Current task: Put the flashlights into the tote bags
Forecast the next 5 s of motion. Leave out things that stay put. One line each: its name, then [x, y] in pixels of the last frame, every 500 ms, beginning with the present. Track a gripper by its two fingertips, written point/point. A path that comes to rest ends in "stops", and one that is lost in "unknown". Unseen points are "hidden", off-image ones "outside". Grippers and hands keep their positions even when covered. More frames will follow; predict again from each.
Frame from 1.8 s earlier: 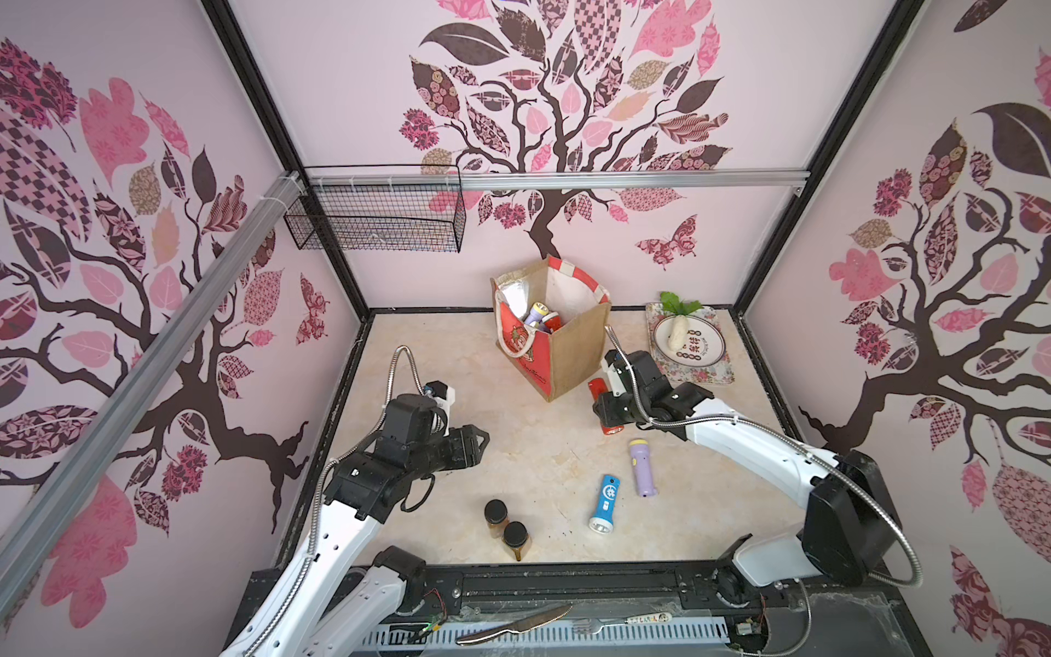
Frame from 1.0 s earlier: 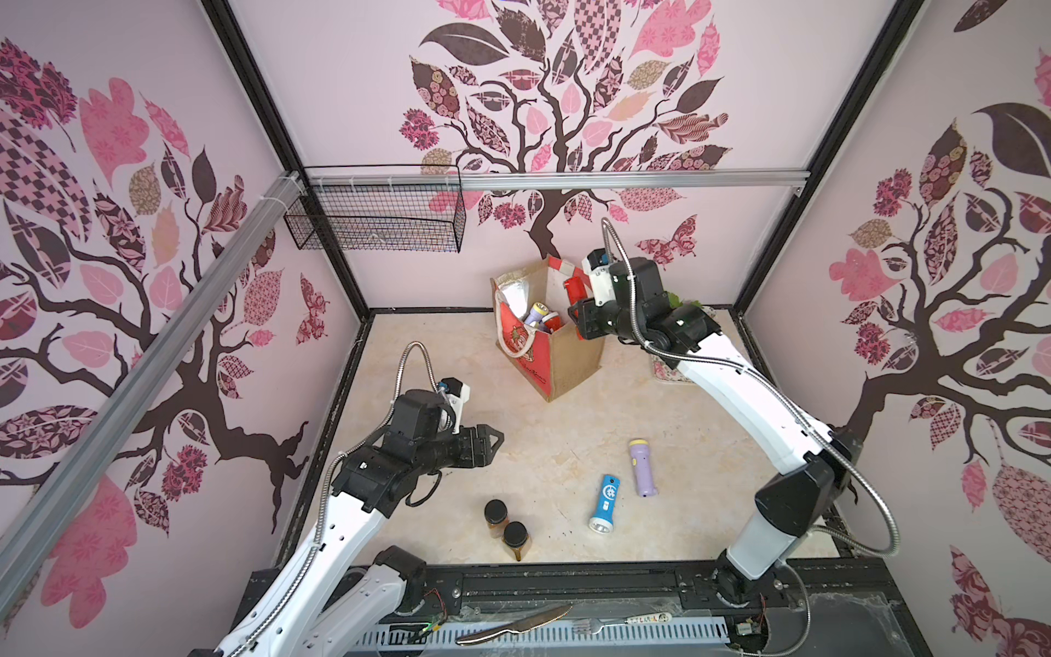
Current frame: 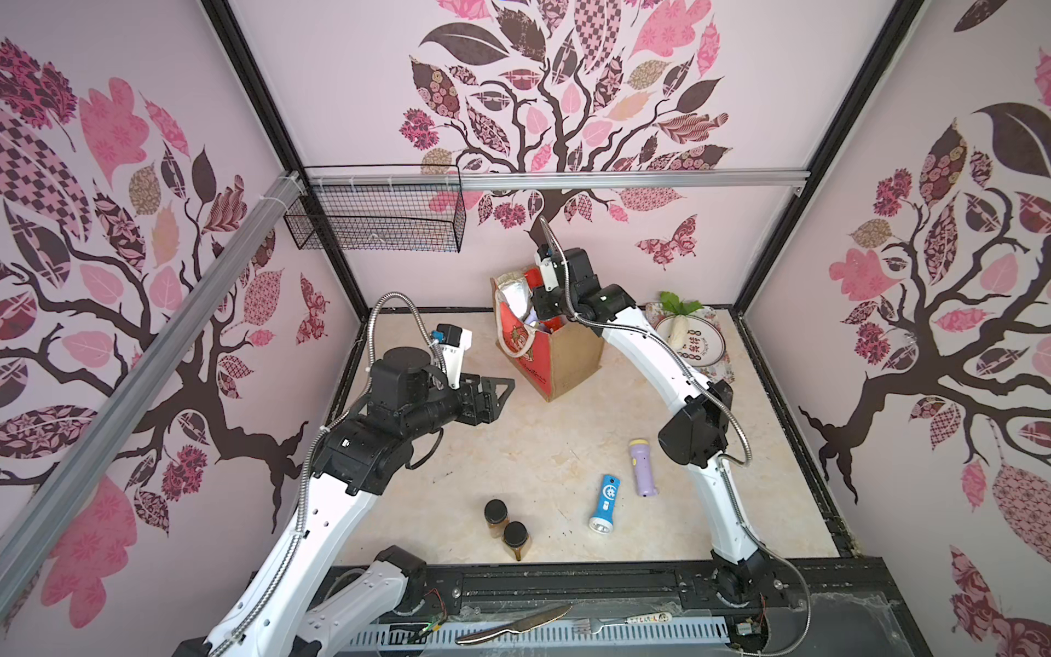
robot's left gripper: [481, 378]/[514, 384] [481, 363]/[514, 369] [476, 363]/[510, 368] [469, 371]/[504, 375] [462, 392]/[497, 393] [484, 409]/[517, 408] [506, 429]/[539, 428] [537, 454]/[568, 453] [554, 476]/[584, 479] [576, 487]/[606, 496] [591, 485]/[621, 494]
robot's right gripper: [530, 297]/[544, 292] [529, 307]/[543, 303] [527, 305]/[547, 299] [523, 301]/[550, 294] [537, 291]/[571, 284] [587, 356]/[626, 345] [612, 419]/[649, 406] [627, 454]/[663, 446] [640, 432]/[676, 437] [652, 419]/[691, 424] [656, 419]/[696, 422]

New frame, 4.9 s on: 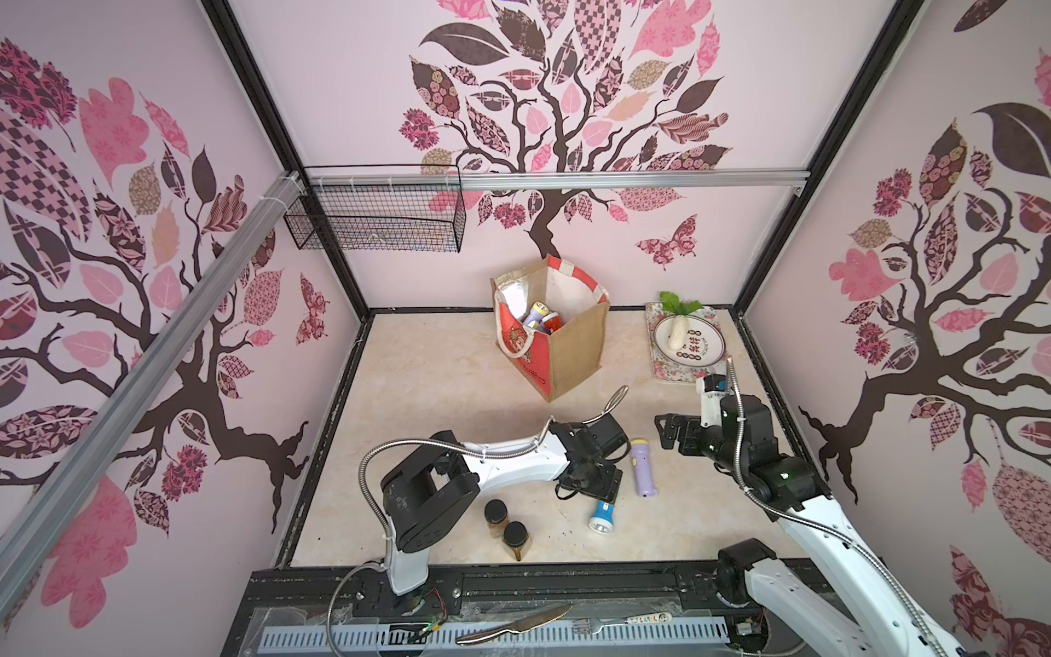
blue flashlight: [604, 503] [601, 501] [596, 499] [590, 481] [581, 435] [568, 385] [553, 331] [549, 306] [546, 299] [543, 304] [550, 321]
robot's left gripper: [585, 485]/[615, 494] [587, 490]/[614, 500] [588, 492]/[602, 498] [583, 471]/[597, 476] [575, 424]/[590, 428] [561, 359]/[577, 360] [544, 318]/[560, 316] [537, 293]/[551, 289] [532, 286]/[545, 282] [533, 296]/[545, 292] [526, 292]/[549, 285]
robot's right gripper: [656, 419]/[696, 421] [653, 421]/[693, 422] [653, 421]/[694, 422] [647, 422]/[687, 420] [642, 402]/[683, 399] [628, 405]/[667, 397] stops

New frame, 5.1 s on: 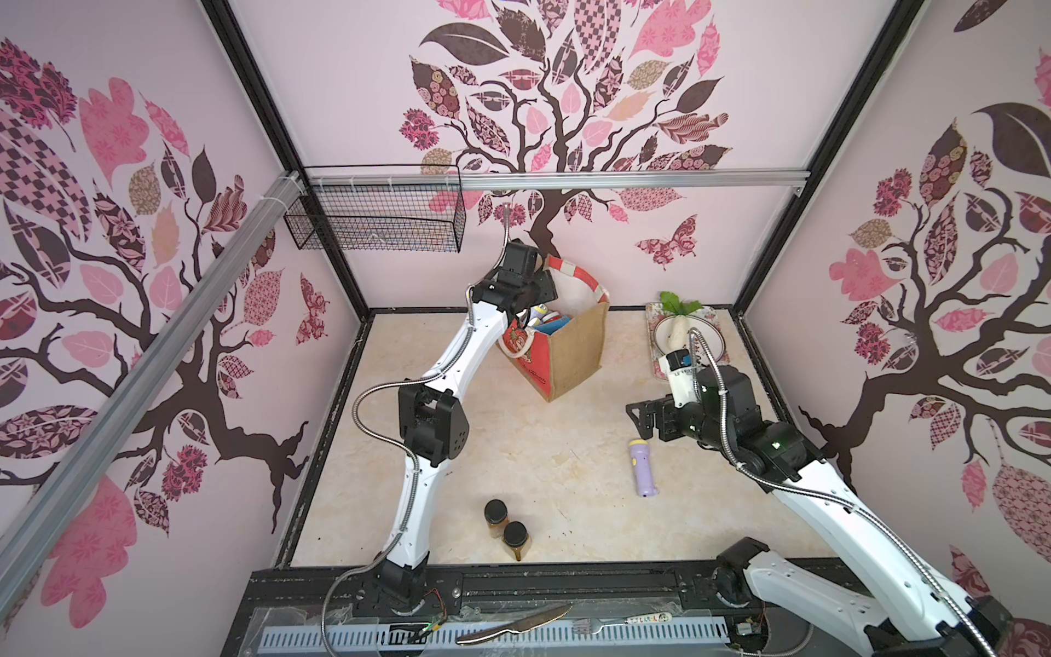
robot's left gripper: [526, 289]/[549, 281] [519, 270]/[545, 261] [506, 322]/[535, 316] [494, 371]/[524, 368] [484, 406]/[514, 405] [482, 427]/[511, 427] [485, 430]/[514, 431] [485, 433]/[513, 434] stops
robot's right gripper: [626, 409]/[664, 399] [628, 409]/[667, 401] [629, 412]/[669, 407] [629, 419]/[670, 419] [625, 433]/[666, 437] [629, 458]/[669, 464] [627, 469]/[667, 475] [625, 473]/[662, 478] [628, 475]/[658, 479] [635, 474]/[651, 476] [632, 468]/[647, 469]

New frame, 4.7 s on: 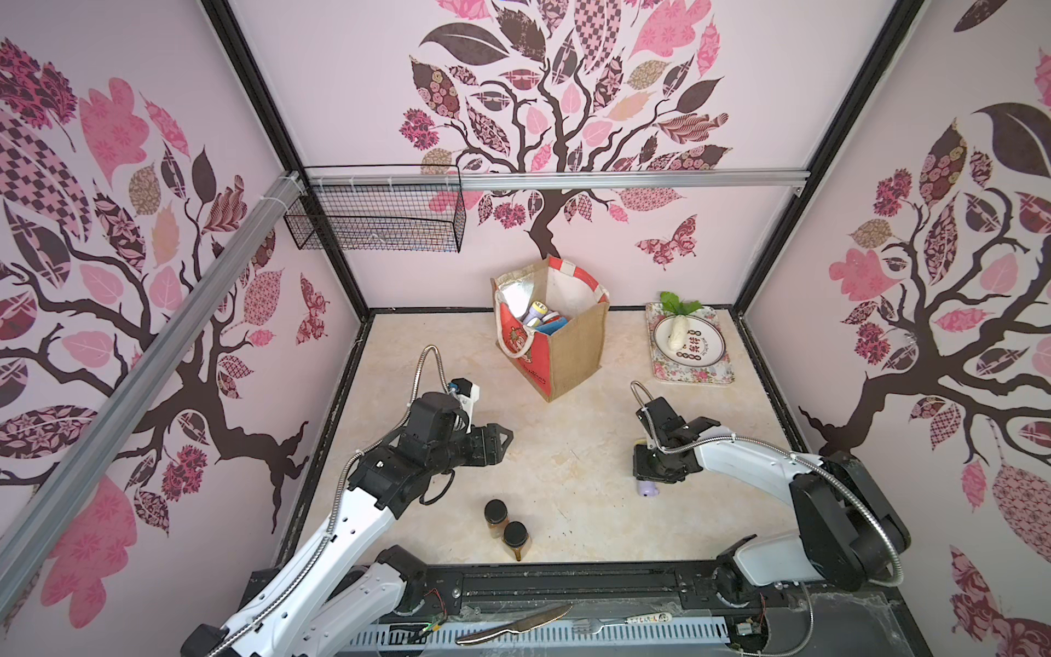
purple flashlight: [644, 466] [639, 440] [630, 377] [608, 328] [577, 287] [558, 283] [554, 289] [550, 303] [541, 312] stops
robot's left gripper: [484, 436]/[513, 436] [484, 441]/[512, 441] [484, 443]/[512, 443] [481, 442]/[512, 444] [490, 425]/[522, 429] [489, 426]/[522, 430] [489, 426]/[522, 430] [489, 425]/[521, 430] [488, 424]/[521, 429] [472, 420]/[511, 425] [456, 421]/[499, 428]
robot's right gripper: [634, 474]/[650, 476] [628, 444]/[643, 446] [617, 377]/[632, 378] [593, 329]/[607, 330] [562, 286]/[575, 288] [545, 281]/[558, 283] [544, 292]/[557, 294] [545, 292]/[559, 294] [541, 290]/[563, 293] [543, 290]/[575, 292] [554, 298]/[594, 296]

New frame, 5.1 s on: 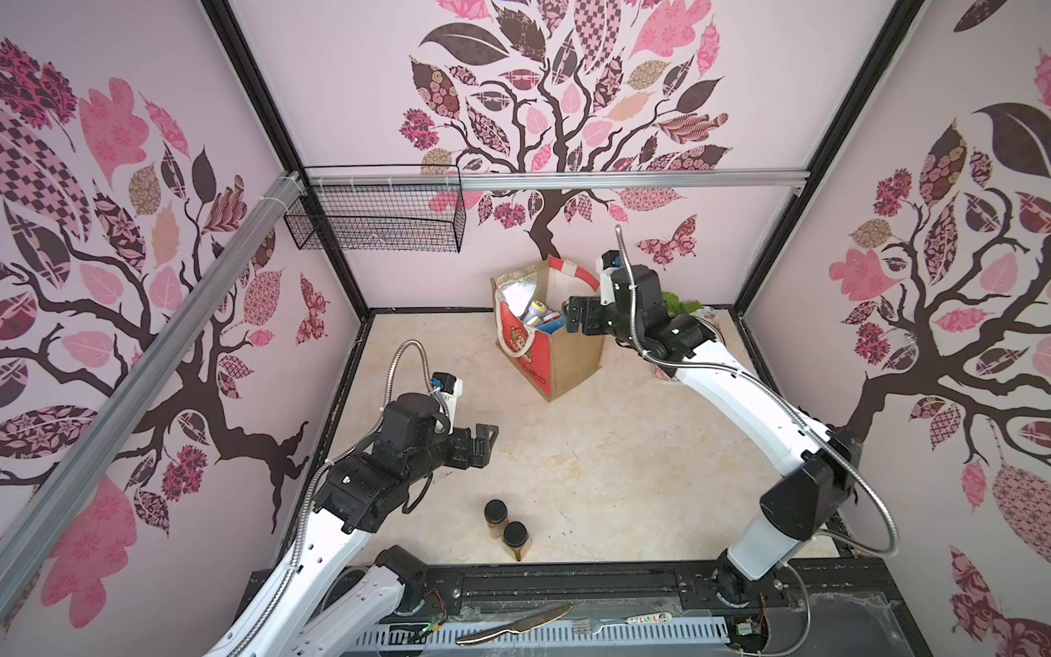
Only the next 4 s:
robot's left gripper: [453, 424]/[497, 431] [430, 430]/[477, 432] [394, 442]/[444, 433] [389, 435]/[437, 425] [394, 429]/[439, 423] [389, 416]/[431, 406] [396, 401]/[437, 394] [395, 391]/[435, 384] [395, 393]/[435, 386]
robot's right gripper: [564, 305]/[605, 303] [616, 345]/[660, 339] [663, 393]/[712, 392] [679, 426]/[726, 429] [687, 428]/[732, 435] [678, 409]/[720, 415] [676, 394]/[717, 399] stops

